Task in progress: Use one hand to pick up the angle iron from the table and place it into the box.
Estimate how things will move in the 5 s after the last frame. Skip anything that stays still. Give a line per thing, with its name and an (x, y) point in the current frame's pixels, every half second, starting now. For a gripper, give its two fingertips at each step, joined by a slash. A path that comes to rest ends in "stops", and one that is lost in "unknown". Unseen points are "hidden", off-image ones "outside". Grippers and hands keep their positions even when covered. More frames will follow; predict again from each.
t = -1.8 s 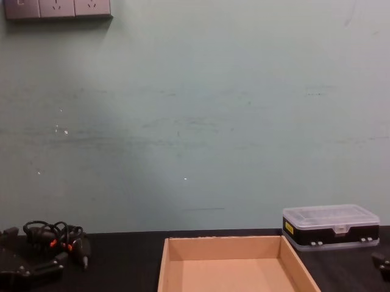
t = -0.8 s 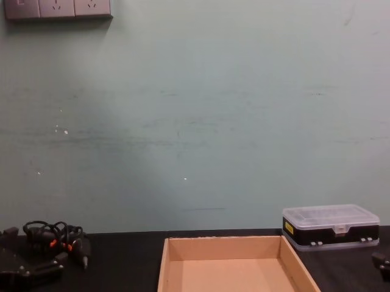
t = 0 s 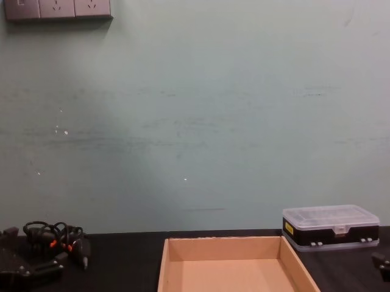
robot's right gripper: (378, 260)/outside (378, 260)/outside (377, 256)/outside (387, 237)/outside outside outside outside outside outside outside outside

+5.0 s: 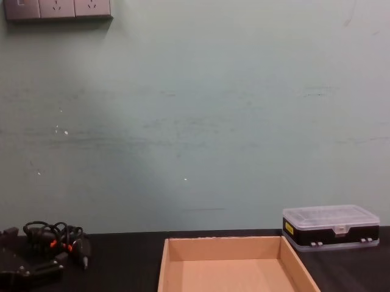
silver angle iron: hidden hidden hidden hidden (287, 248) (277, 258) (270, 268) (269, 278) (269, 283) stops
robot's right gripper: outside outside outside (315, 263)/(332, 249) (267, 242)/(285, 232) (257, 255)/(274, 246) (251, 266)/(268, 256) (251, 271)/(270, 260) (248, 267)/(282, 247) (257, 239)/(296, 216) (272, 259)/(316, 235)

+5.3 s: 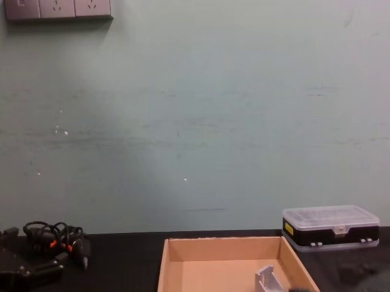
silver angle iron: hidden hidden hidden hidden hidden hidden hidden hidden (254, 253) (231, 254) (224, 269)
robot's right gripper: outside/(340, 275) outside outside outside outside outside outside outside (233, 249)/(254, 236) (210, 251)/(229, 239) (206, 269)/(223, 257)

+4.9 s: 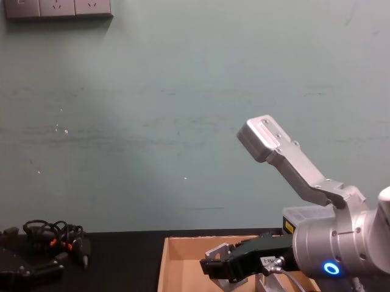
silver angle iron: (224, 267) (225, 277) (223, 287) stops
robot's right gripper: (205, 266)/(223, 254) (207, 276)/(224, 264) (203, 281)/(227, 264) (201, 264)/(238, 239) (206, 250)/(246, 223) outside/(249, 266) outside outside outside outside outside

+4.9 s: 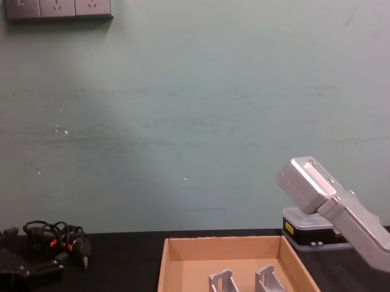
silver angle iron: hidden hidden hidden (248, 220) (250, 229) (246, 244) (243, 255) (245, 268) stops
robot's right gripper: outside outside (240, 235)/(245, 233) (259, 201)/(262, 199) (257, 214)/(260, 213) (250, 231)/(254, 229) (247, 242)/(250, 240) (244, 251)/(251, 247) (239, 243)/(262, 228) (240, 229)/(276, 202) (289, 225)/(330, 196)

